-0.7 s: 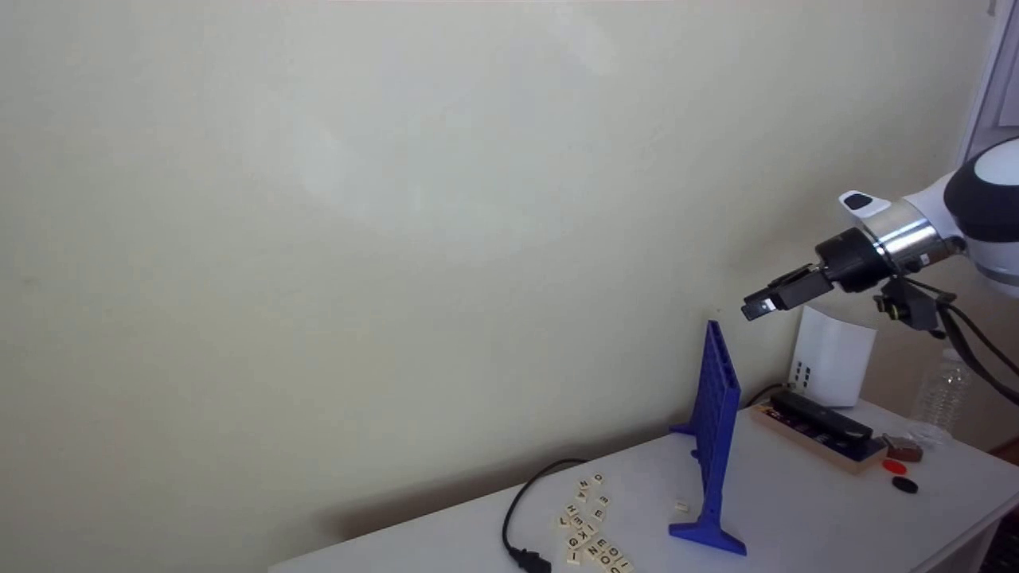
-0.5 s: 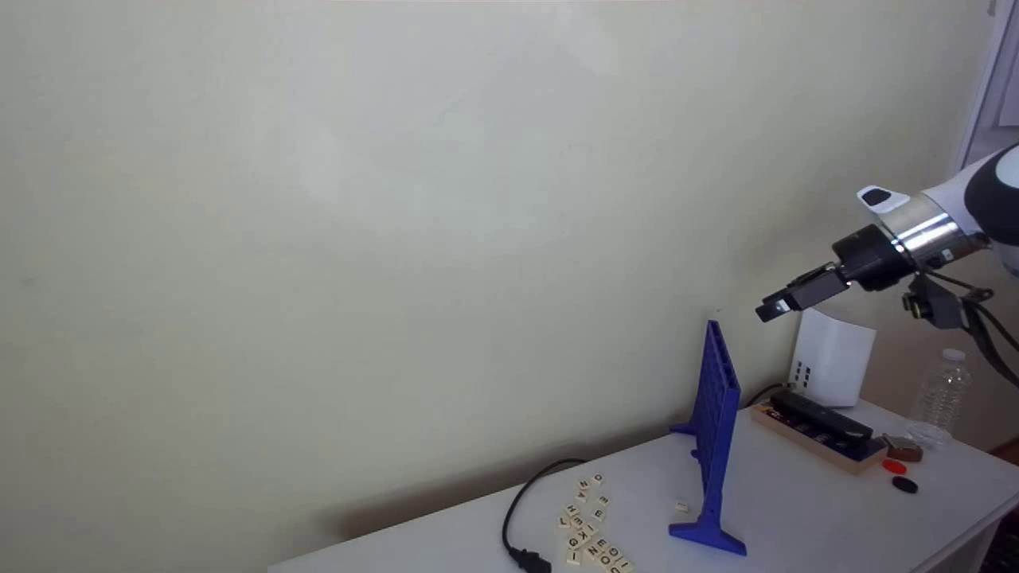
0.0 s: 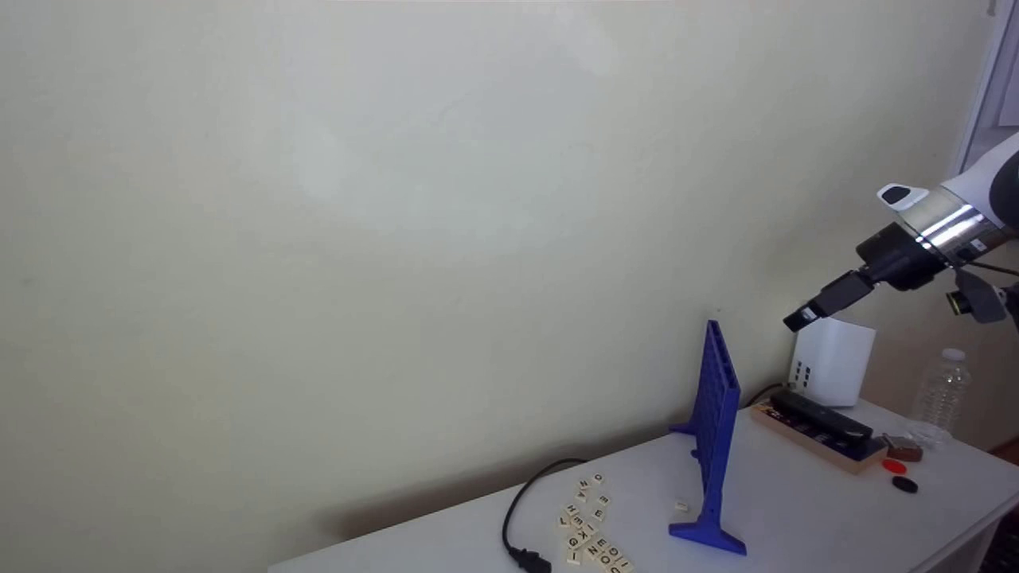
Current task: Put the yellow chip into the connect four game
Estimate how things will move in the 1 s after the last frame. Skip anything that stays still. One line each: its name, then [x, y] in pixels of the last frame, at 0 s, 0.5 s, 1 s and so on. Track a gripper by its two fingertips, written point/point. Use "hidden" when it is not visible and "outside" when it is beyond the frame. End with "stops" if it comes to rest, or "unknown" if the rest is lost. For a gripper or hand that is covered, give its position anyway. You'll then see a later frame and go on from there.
gripper: [800, 315]/[787, 324] [827, 336]/[816, 344] [845, 338]/[833, 345]

